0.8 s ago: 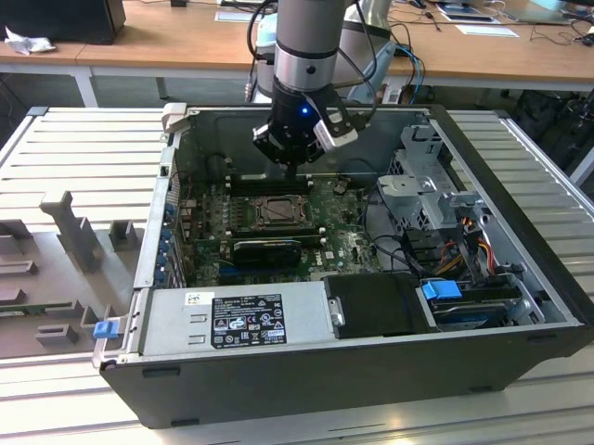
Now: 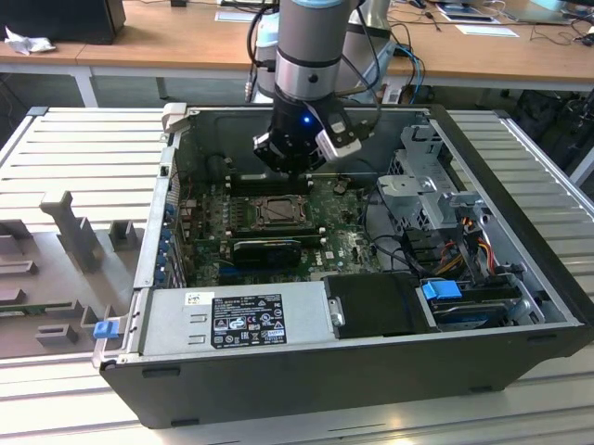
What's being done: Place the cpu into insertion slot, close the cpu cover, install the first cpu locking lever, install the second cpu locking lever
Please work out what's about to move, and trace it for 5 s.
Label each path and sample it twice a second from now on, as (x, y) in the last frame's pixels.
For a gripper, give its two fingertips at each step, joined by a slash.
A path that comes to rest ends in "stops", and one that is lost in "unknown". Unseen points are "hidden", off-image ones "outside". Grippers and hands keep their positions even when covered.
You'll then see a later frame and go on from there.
gripper: (291, 188)/(291, 188) (293, 198)/(292, 198) (293, 208)/(292, 208) (291, 211)/(291, 211) (289, 215)/(289, 215) (280, 217)/(279, 217) (275, 221)/(275, 221) (272, 225)/(272, 225) (268, 225)/(268, 225) (267, 227)/(266, 227) (263, 227)/(262, 227)

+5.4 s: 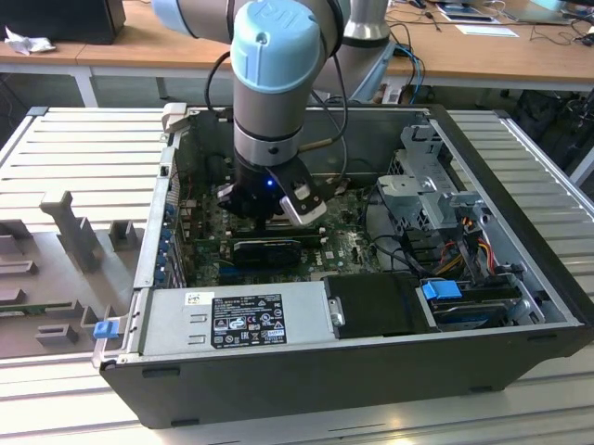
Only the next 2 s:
gripper: (260, 227)/(260, 227) (258, 228)/(258, 228) (257, 226)/(257, 226) (256, 222)/(255, 222) (255, 215)/(255, 215)

